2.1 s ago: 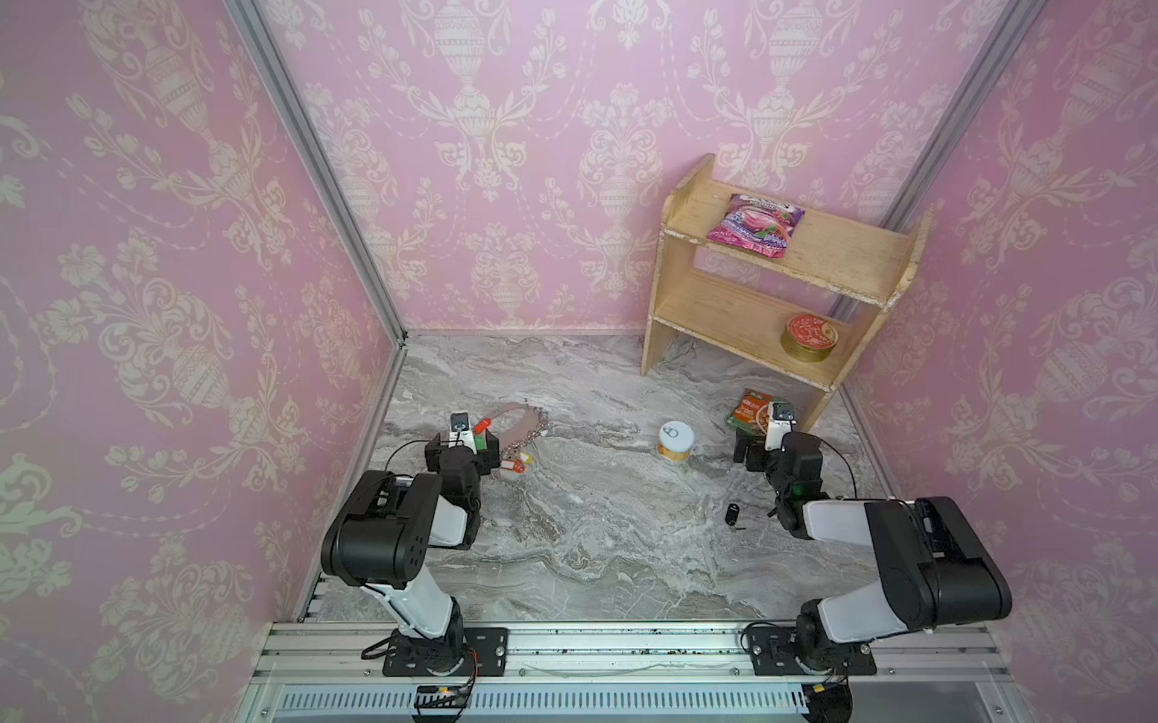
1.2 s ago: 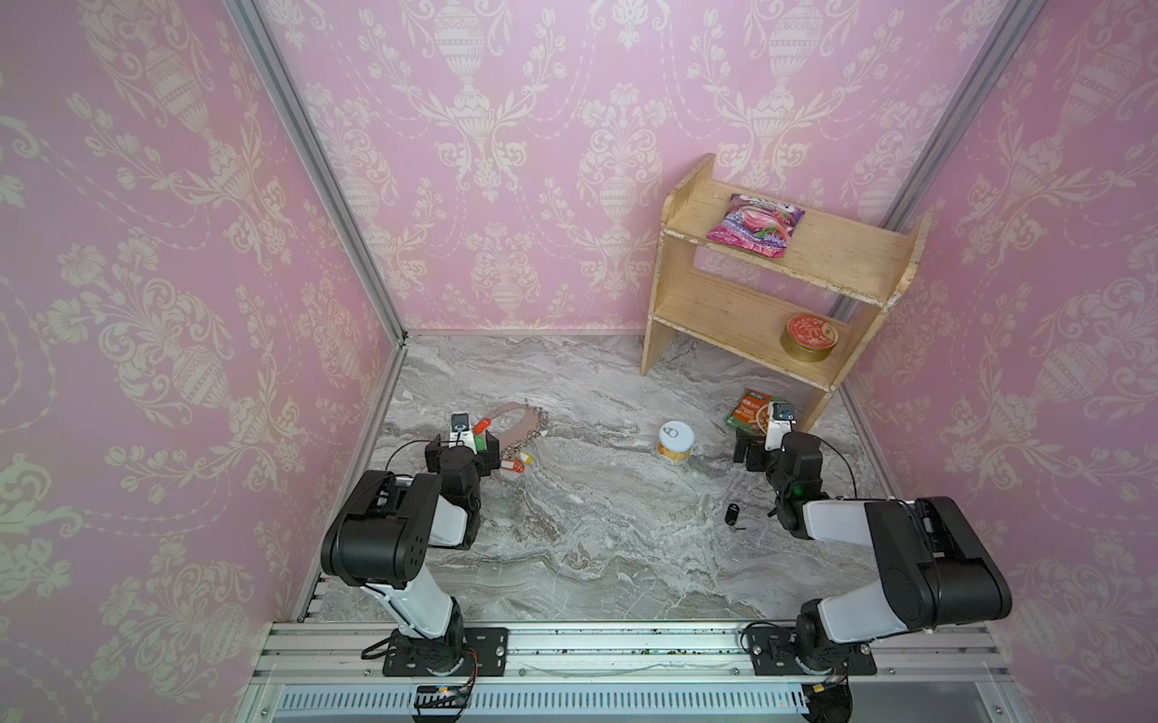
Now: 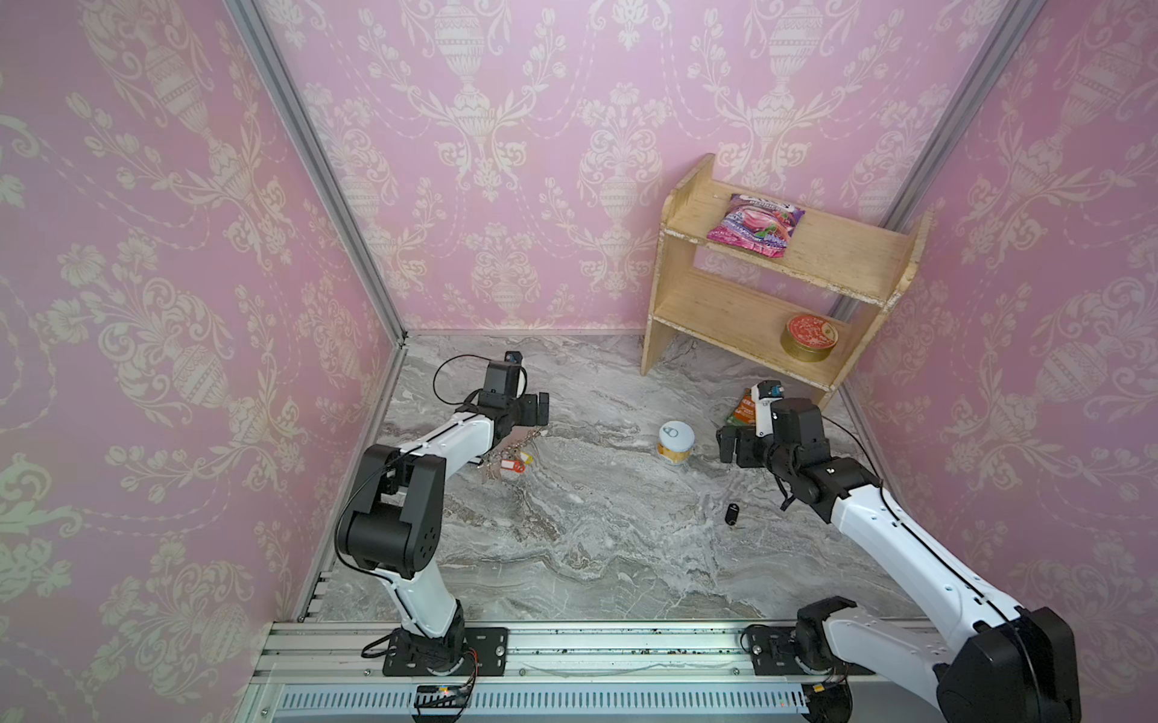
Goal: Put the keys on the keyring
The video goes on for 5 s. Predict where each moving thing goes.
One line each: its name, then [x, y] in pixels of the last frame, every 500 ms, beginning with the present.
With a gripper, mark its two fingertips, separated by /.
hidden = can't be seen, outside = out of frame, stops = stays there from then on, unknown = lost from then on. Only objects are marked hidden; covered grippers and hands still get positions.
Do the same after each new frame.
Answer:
metal keyring plate with colored key tags: [507, 434] [507, 434] [507, 434] [508, 439] [519, 457] [540, 483] [542, 487] [540, 485] [539, 484] [537, 483] [531, 470]
robot's left gripper: [503, 402]/[543, 403] [509, 417]/[548, 417] [503, 423]/[542, 421] [508, 428]/[545, 424] [525, 450]/[562, 444] [555, 475]/[593, 469] [503, 446]/[545, 432] [456, 444]/[496, 426] [456, 443]/[495, 423] [456, 440]/[495, 421] [466, 447]/[504, 429]
robot's right gripper: [719, 433]/[764, 433] [711, 440]/[756, 437] [714, 442]/[759, 438] [714, 444]/[760, 441] [717, 443]/[762, 439] [697, 459]/[740, 454] [606, 493]/[643, 473] [564, 496]/[596, 468] [565, 512]/[593, 478] [570, 498]/[598, 467] [567, 462]/[597, 435]

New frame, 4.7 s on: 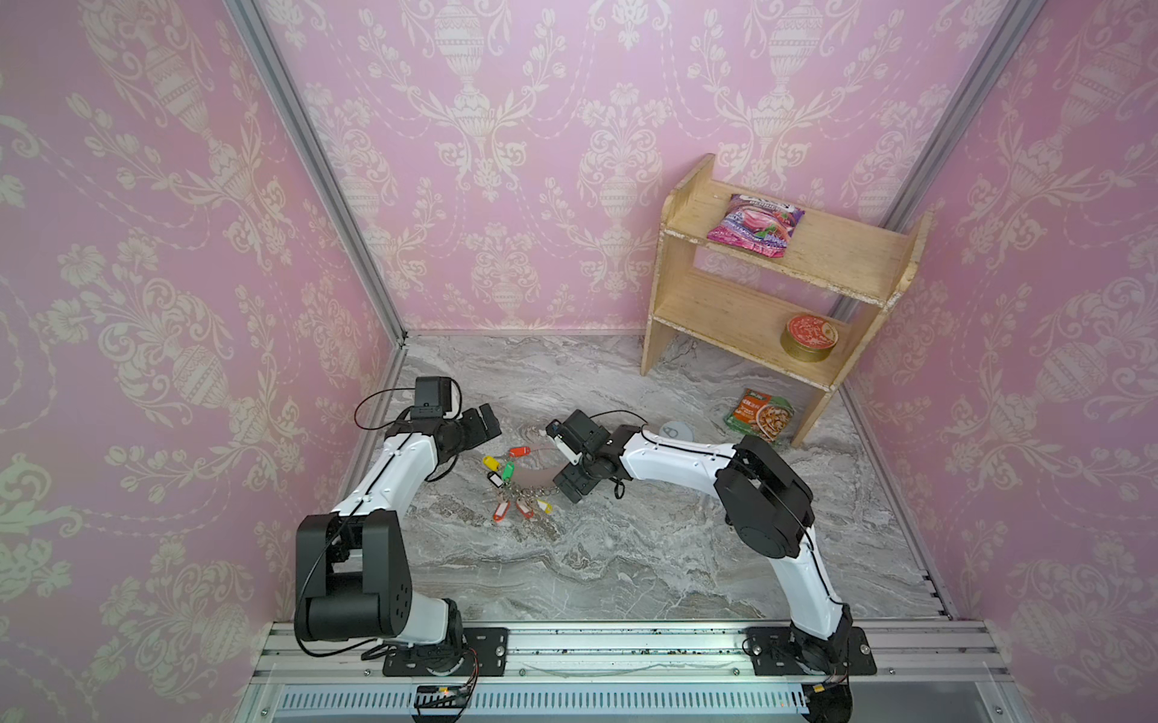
metal keyring plate with colored key tags: [532, 474] [531, 468] [529, 463] [528, 463] [528, 463] [530, 463] [541, 470] [559, 484] [566, 490] stops
robot's left gripper: [459, 442]/[497, 423] [472, 450]/[510, 433] [476, 451]/[516, 437] [469, 452]/[508, 442] [470, 439]/[498, 433] [489, 441]/[507, 440] [502, 455]/[515, 454] [521, 476]/[533, 475] [510, 475]/[542, 470] [496, 440]/[530, 430] [500, 438]/[534, 428]
robot's right gripper: [566, 484]/[595, 454] [571, 454]/[601, 427] [559, 468]/[590, 440] [543, 443]/[574, 418] [545, 442]/[575, 417] [547, 442]/[578, 417] [558, 447]/[588, 422] [581, 463]/[611, 436] [577, 470]/[608, 439] [579, 506]/[605, 469] [573, 501]/[600, 465]

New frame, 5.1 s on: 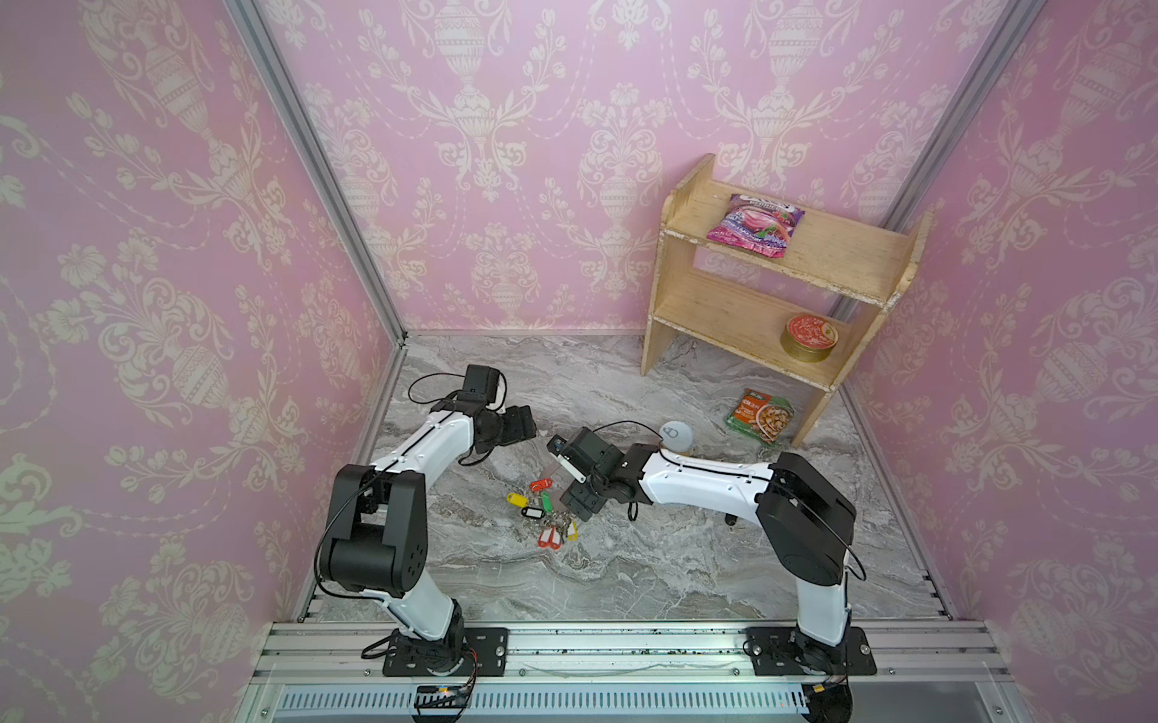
robot's right gripper: [571, 499]/[598, 463] [578, 503]/[605, 468] [582, 498]/[610, 462] [577, 513]/[603, 474] [573, 514]/[598, 475] [576, 515]/[600, 477] [582, 504]/[607, 467] [590, 492]/[617, 457] [599, 488]/[628, 454] [586, 538]/[593, 517] [578, 524]/[581, 512]

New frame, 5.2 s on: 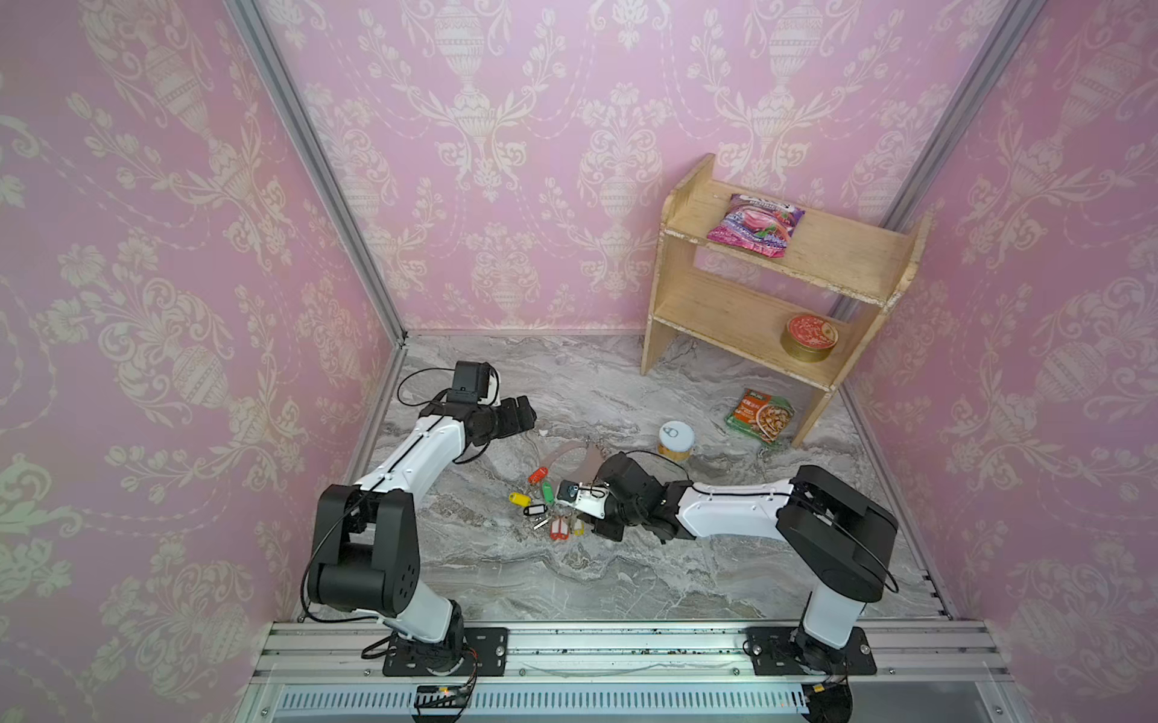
metal keyring plate with colored key tags: [566, 483] [566, 483] [566, 483] [566, 483] [566, 483] [566, 483] [578, 488] [600, 490] [610, 481] stops
robot's left gripper: [499, 427]/[534, 416] [498, 427]/[533, 415] [496, 427]/[532, 415] [495, 426]/[530, 414] [495, 425]/[530, 413] [495, 426]/[530, 414] [499, 414]/[535, 404] [557, 413]/[585, 420] [589, 428]/[602, 439] [600, 442]/[607, 452] [605, 446]/[610, 454]
robot's right gripper: [578, 517]/[581, 506] [577, 508]/[579, 499] [578, 502]/[580, 494] [579, 502]/[581, 494] [579, 502]/[580, 495] [579, 494]/[579, 494] [581, 483]/[581, 483] [602, 459]/[602, 459] [610, 458]/[610, 458] stops

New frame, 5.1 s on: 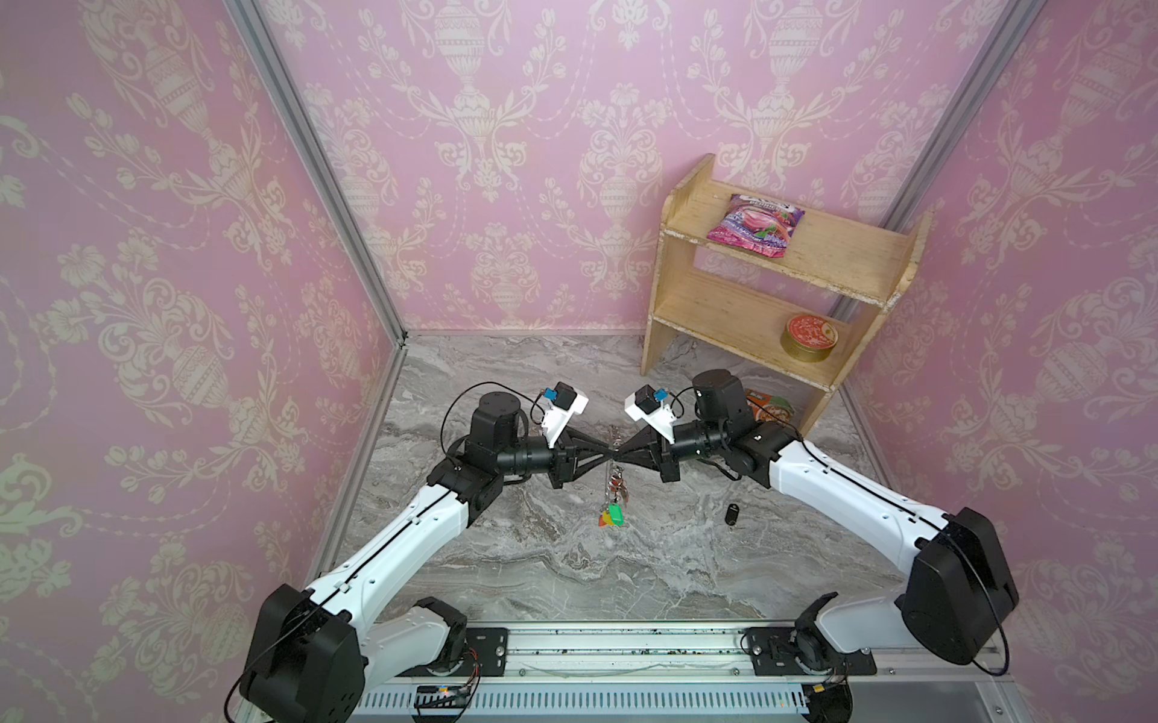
metal keyring plate with colored key tags: [615, 475] [616, 475] [619, 475] [622, 474] [612, 491] [602, 506] [597, 512] [600, 523] [606, 533] stops
robot's left gripper: [607, 448]/[611, 454] [610, 448]/[614, 454] [614, 449]/[615, 451] [617, 450]/[617, 450] [606, 468]/[606, 468] [595, 484]/[595, 485] [595, 480]/[595, 480] [601, 492]/[602, 493] [609, 498]/[612, 500] stops
robot's right gripper: [614, 455]/[614, 455] [613, 455]/[613, 455] [615, 453]/[615, 453] [617, 453]/[617, 453] [605, 472]/[605, 472] [594, 489]/[594, 489] [596, 486]/[596, 486] [620, 527]/[620, 527] [633, 534]/[633, 534] stops

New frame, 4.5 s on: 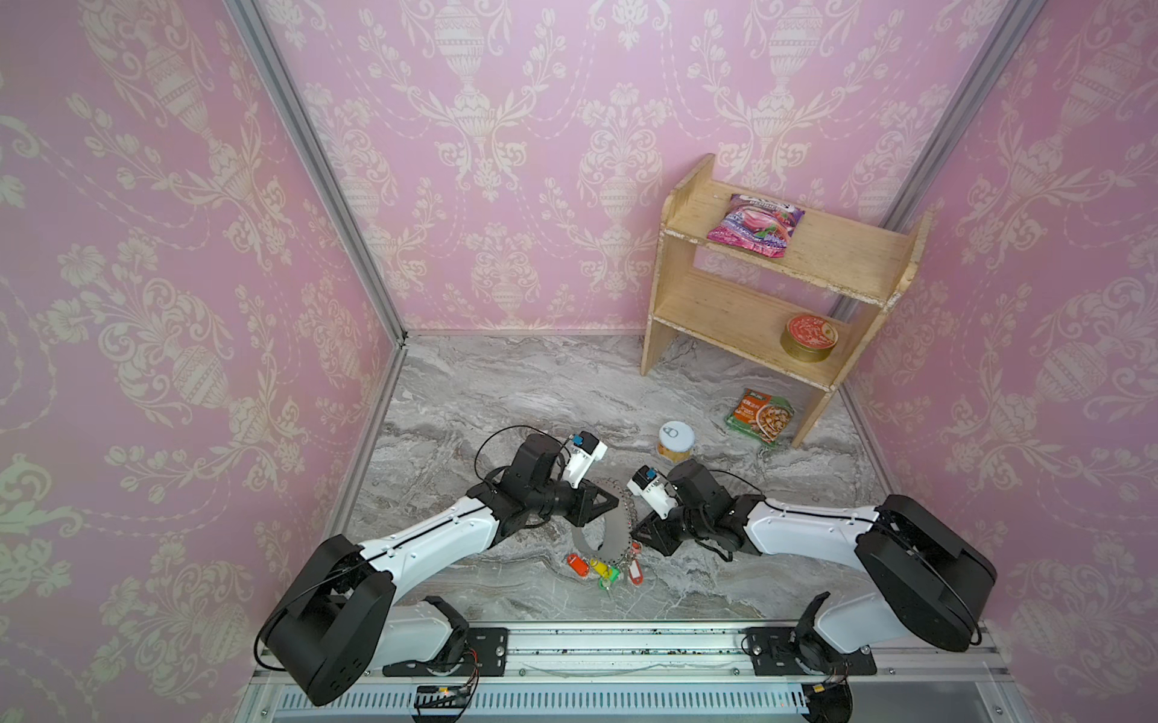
robot's left gripper: [615, 501]/[618, 503] [615, 501]/[618, 503] [619, 501]/[622, 503] [621, 508]/[624, 510] [621, 516]/[630, 524] stops
robot's right gripper: [632, 535]/[637, 530] [636, 538]/[640, 534] [640, 539]/[640, 539] [639, 530]/[639, 530] [636, 532]/[636, 532] [633, 524]/[633, 524] [639, 529]/[639, 529] [650, 558]/[652, 556] [655, 550]/[665, 540] [650, 543]/[656, 534] [649, 551]/[655, 542]

